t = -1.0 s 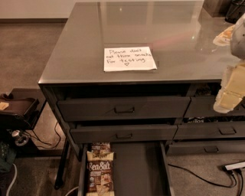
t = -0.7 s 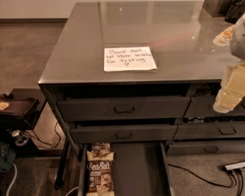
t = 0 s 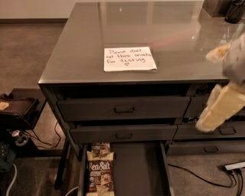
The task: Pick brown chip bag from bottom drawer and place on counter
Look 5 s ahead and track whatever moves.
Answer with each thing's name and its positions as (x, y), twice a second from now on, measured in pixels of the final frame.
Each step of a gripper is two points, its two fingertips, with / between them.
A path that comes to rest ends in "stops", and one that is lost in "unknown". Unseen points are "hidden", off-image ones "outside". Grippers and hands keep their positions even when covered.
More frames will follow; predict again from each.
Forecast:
robot gripper with yellow fingers: (207, 57)/(200, 128) (176, 84)/(164, 153) (150, 104)/(136, 168) (140, 113)/(133, 174) (131, 122)/(129, 181) (120, 129)/(121, 180) (118, 131)/(118, 178) (121, 140)/(122, 184) (119, 147)/(121, 187) (117, 149)/(118, 189) (116, 152)/(116, 190)

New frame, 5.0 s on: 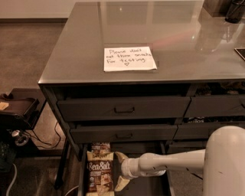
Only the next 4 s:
brown Sea Salt chip bag: (100, 175) (100, 175) (100, 175) (100, 175) (100, 175) (100, 175) (102, 176) (103, 178) (105, 180)
robot gripper with yellow fingers: (116, 152)/(116, 190) (109, 153)/(110, 188) (102, 153)/(104, 186) (98, 153)/(100, 184) (97, 153)/(100, 184) (96, 153)/(100, 184) (98, 156)/(101, 183) (102, 161)/(103, 181) (106, 166)/(105, 179)

